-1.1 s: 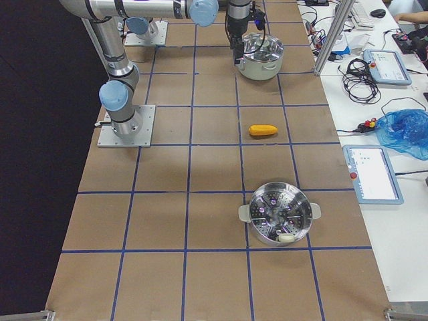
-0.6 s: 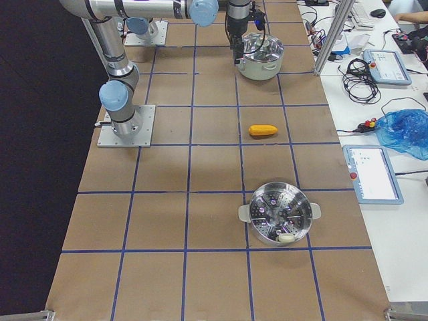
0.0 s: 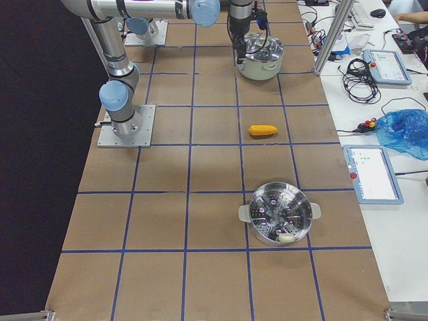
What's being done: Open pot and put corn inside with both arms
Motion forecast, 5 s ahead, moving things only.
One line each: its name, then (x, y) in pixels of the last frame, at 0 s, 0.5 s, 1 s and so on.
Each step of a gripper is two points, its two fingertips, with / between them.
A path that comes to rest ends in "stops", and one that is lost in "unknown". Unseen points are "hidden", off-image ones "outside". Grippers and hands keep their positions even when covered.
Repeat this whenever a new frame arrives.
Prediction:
yellow corn cob: (263, 130) (263, 130) (263, 130) (263, 131) (263, 131) (263, 110) (264, 83) (264, 56) (263, 47) (262, 50) (261, 54)
right gripper: (240, 64)/(240, 58) (253, 92)/(252, 86) (265, 121)/(264, 114) (270, 136)/(269, 129) (267, 135)/(266, 129) (266, 114)/(266, 108) (266, 86)/(266, 81) (266, 59)/(266, 54) (264, 51)/(264, 46) (263, 50)/(263, 44) (263, 46)/(262, 41)

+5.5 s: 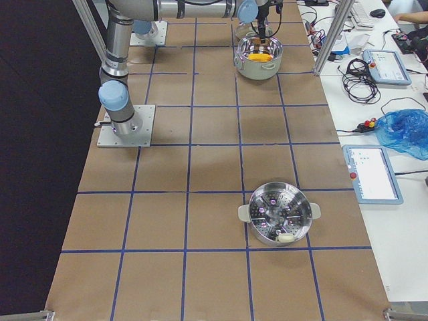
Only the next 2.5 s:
right gripper: (263, 43)/(262, 38) (252, 47)/(252, 41) (242, 50)/(241, 44) (231, 53)/(231, 47) stops

